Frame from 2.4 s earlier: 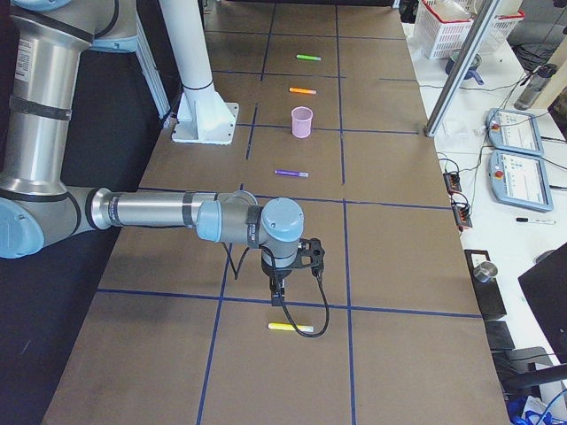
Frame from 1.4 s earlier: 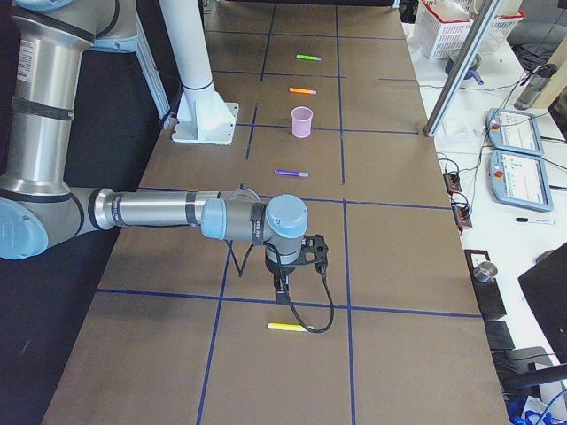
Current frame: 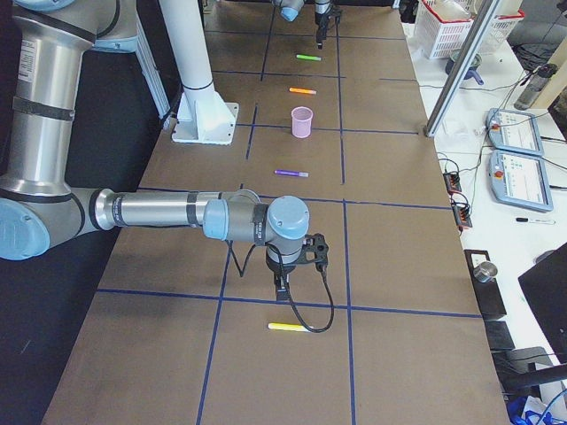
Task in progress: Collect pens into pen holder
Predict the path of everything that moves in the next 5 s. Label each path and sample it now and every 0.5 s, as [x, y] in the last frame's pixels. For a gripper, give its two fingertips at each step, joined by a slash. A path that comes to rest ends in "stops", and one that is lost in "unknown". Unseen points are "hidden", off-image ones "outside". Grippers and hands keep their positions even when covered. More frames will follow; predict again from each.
green pen: [308, 58] [308, 58] [308, 58] [308, 58] [309, 57] [312, 57] [317, 49] [324, 40] [319, 54] [311, 74] [309, 91]
robot's left gripper: [323, 43]/[319, 51] [318, 53]/[315, 61] [316, 56]/[313, 63] [315, 58]/[312, 64] [314, 61]/[312, 64] [316, 60]/[316, 62] [323, 55]/[322, 56] [332, 41]/[330, 43] [332, 45]/[331, 46] [318, 72]/[317, 73] [315, 97]/[314, 99]

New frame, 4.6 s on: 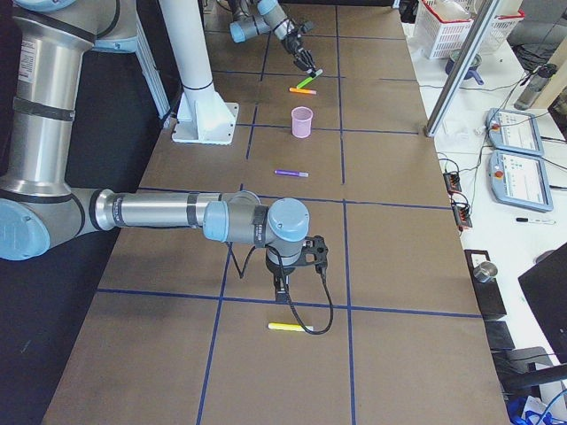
green pen: [309, 79] [309, 94] [306, 108] [302, 115] [303, 117] stops
robot's left gripper: [316, 78]/[315, 80] [315, 101]/[314, 102] [314, 104]/[313, 107] [313, 98]/[308, 106] [308, 92]/[302, 101] [302, 86]/[297, 96] [306, 72]/[304, 82] [308, 65]/[308, 75] stops
robot's right gripper: [277, 264]/[279, 295] [277, 264]/[279, 295] [277, 264]/[279, 295] [278, 264]/[280, 295] [280, 262]/[283, 293] [284, 260]/[288, 290] [283, 266]/[285, 296] [294, 293]/[294, 324] [299, 308]/[300, 337] stops

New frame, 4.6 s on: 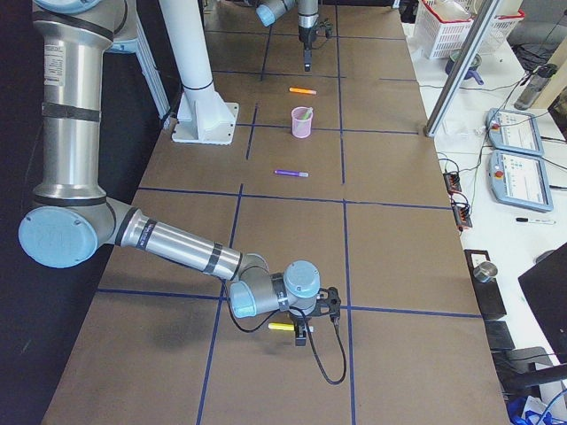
yellow pen: [291, 328] [291, 328] [291, 328] [291, 326] [292, 324] [293, 322] [296, 318] [313, 277] [333, 229] [336, 182] [335, 137]
robot's right gripper: [299, 308]/[300, 335] [296, 313]/[297, 336] [294, 319]/[294, 337] [293, 323]/[293, 337] [298, 320]/[299, 332] [303, 319]/[303, 324] [305, 315]/[306, 320] [319, 290]/[320, 294] [341, 229]/[343, 233] [352, 164]/[355, 168] [349, 118]/[351, 121]

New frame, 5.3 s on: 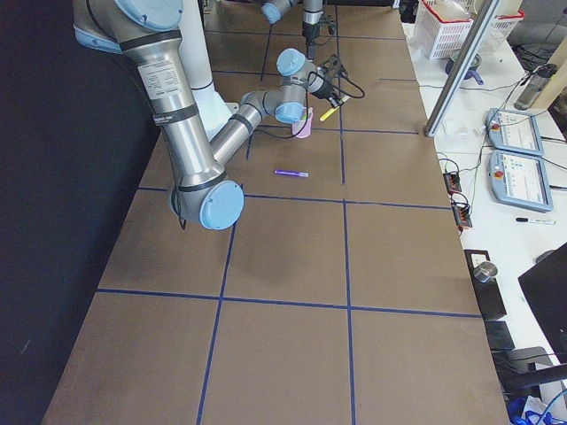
yellow pen: [334, 109] [322, 107] [311, 105] [307, 111] [303, 119] [303, 120] [303, 120] hidden hidden hidden hidden
robot's left gripper: [308, 60]/[309, 69] [308, 59]/[309, 69] [308, 60]/[309, 69] [308, 60]/[309, 70] [308, 60]/[310, 70] [309, 61]/[310, 70] [308, 68]/[308, 79] [312, 81]/[311, 90] [312, 85]/[310, 94] [310, 88]/[308, 96] [310, 90]/[308, 97]
robot's right gripper: [340, 102]/[342, 105] [323, 97]/[324, 100] [315, 98]/[316, 101] [309, 101]/[310, 104] [308, 97]/[313, 110] [314, 105]/[318, 120] [320, 116]/[322, 132] [317, 128]/[319, 145] stops

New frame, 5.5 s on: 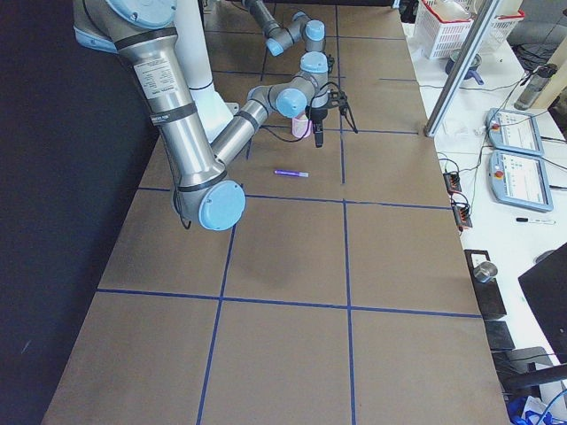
robot's left gripper: [309, 93]/[308, 96] [309, 93]/[309, 95] [316, 86]/[315, 88] [315, 83]/[314, 85] [308, 91]/[306, 92] [311, 101]/[310, 103] [316, 101]/[314, 103] [318, 105]/[317, 107] [319, 109]/[316, 113] [319, 103]/[312, 113] [321, 96]/[314, 105]

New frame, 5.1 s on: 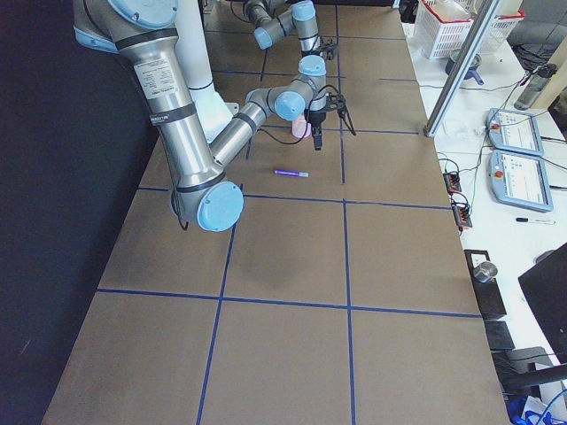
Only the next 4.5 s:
purple pen: [291, 174] [291, 174] [291, 174] [291, 174] [291, 174] [291, 174] [292, 171] [298, 160] [303, 149] [306, 143]
robot's left gripper: [322, 92]/[315, 101] [318, 76]/[314, 86] [319, 70]/[316, 79] stops
robot's right gripper: [316, 132]/[318, 150] [309, 135]/[309, 151] [303, 148]/[301, 163] [300, 163]/[299, 175] [297, 168]/[296, 178] [296, 171]/[295, 177] [295, 173]/[294, 178] [295, 175]/[294, 177] [301, 161]/[301, 164] [318, 130]/[318, 133]

